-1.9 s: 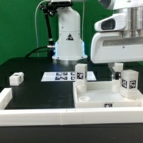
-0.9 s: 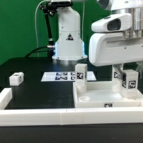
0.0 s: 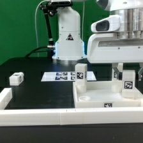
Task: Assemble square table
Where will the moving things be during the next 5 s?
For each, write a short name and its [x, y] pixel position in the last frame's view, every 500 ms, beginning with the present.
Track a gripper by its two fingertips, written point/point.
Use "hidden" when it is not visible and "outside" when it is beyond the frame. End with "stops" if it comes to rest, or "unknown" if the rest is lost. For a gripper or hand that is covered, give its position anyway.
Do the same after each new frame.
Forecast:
gripper: [123, 79]/[135, 79] [123, 79]/[134, 80] [126, 78]/[134, 81] [122, 77]/[139, 82] [119, 78]/outside [117, 80]/outside [117, 81]/[142, 78] [123, 80]/[135, 79] [123, 80]/[134, 79] [123, 80]/[135, 80] [125, 79]/[135, 81]

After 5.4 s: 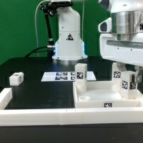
gripper: [127, 79]/[135, 81] [129, 78]/[134, 81] [125, 77]/[137, 83] [118, 78]/[141, 82] [116, 80]/[142, 81] [115, 82]/[141, 80] [122, 81]/[134, 80] [122, 81]/[134, 81] [123, 80]/[134, 82] [126, 80]/[134, 82] [125, 79]/[136, 83]

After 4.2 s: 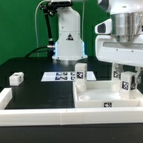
gripper: [125, 80]/[134, 82] [127, 80]/[134, 82] [122, 79]/[138, 84] [118, 80]/[142, 83] [116, 81]/[142, 81] [115, 83]/[136, 81] [120, 82]/[132, 81] [121, 82]/[133, 82] [123, 81]/[133, 82] [127, 81]/[133, 83] [127, 81]/[132, 83]

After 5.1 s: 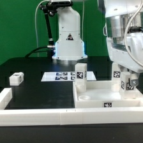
white table leg with tags: [128, 86] [128, 86] [128, 86] [128, 86] [128, 86] [127, 86] [122, 86] [116, 86] stops
white square tabletop: [106, 95] [106, 95] [106, 95] [106, 95] [105, 95] [104, 95] [101, 94] [97, 94] stops
gripper: [126, 80]/[133, 84] [119, 80]/[138, 84] [117, 81]/[142, 83] [115, 82]/[141, 81] [116, 83]/[138, 81] [121, 82]/[132, 82] [117, 83]/[128, 83] [112, 83]/[123, 84] [106, 70]/[131, 70] [95, 62]/[119, 61] [83, 65]/[108, 63]

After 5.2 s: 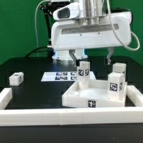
gripper: [80, 66]/[104, 64] [67, 67]/[92, 65] [41, 68]/[63, 67] [30, 68]/[52, 67] [9, 69]/[29, 70] outside/[15, 69] outside/[17, 72] [3, 72]/[22, 73] [4, 76]/[22, 76] [6, 75]/[23, 75] [7, 75]/[24, 76]

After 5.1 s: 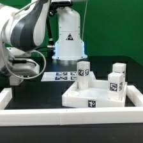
white table leg with tags: [17, 79] [17, 79] [18, 79] [21, 73] [24, 67] [26, 63] [30, 62] [34, 59] [33, 61] [41, 61] [47, 61]
gripper: [8, 76]/[24, 76] [9, 77]/[26, 77] [14, 78]/[22, 78] [14, 78]/[21, 78] [18, 68]/[26, 68] [22, 62]/[30, 62] [24, 63]/[32, 63] [30, 58]/[39, 58] [28, 60]/[37, 61] [38, 59]/[47, 59] [43, 60]/[52, 60]

